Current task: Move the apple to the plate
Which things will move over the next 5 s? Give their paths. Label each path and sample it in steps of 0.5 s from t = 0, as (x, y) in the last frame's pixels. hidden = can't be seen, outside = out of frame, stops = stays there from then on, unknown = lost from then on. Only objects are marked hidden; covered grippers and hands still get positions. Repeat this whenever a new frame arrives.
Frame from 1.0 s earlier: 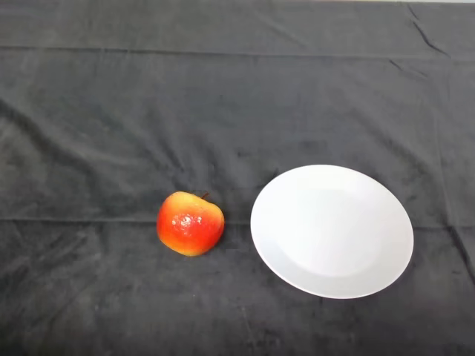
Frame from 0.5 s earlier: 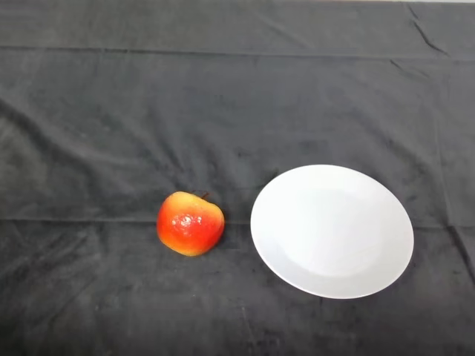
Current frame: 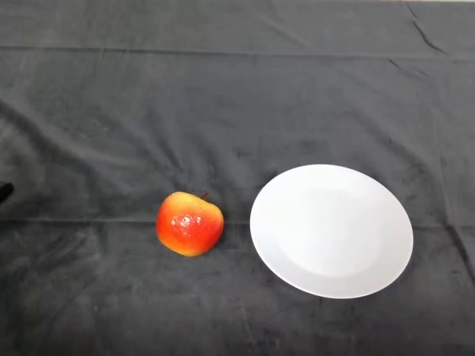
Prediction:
red and yellow apple: (190, 224) (190, 224) (190, 224) (190, 224) (190, 224) (203, 241) (211, 225) (258, 198) (314, 244) (322, 237) (333, 242)
robot's left hand: outside (37, 179) (105, 196) (154, 217) (176, 228) (206, 242) (209, 242) (261, 218) (306, 261) (317, 244) (309, 208)

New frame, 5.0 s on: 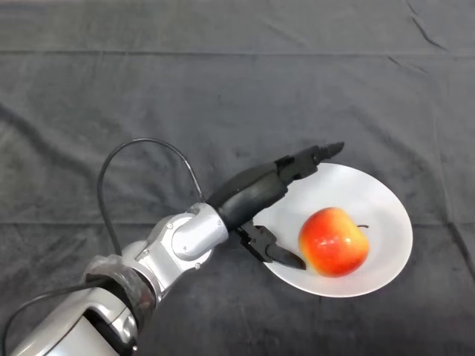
robot's left hand: (309, 208) (248, 178) (181, 185) (96, 146) (48, 141) outside outside outside outside outside outside

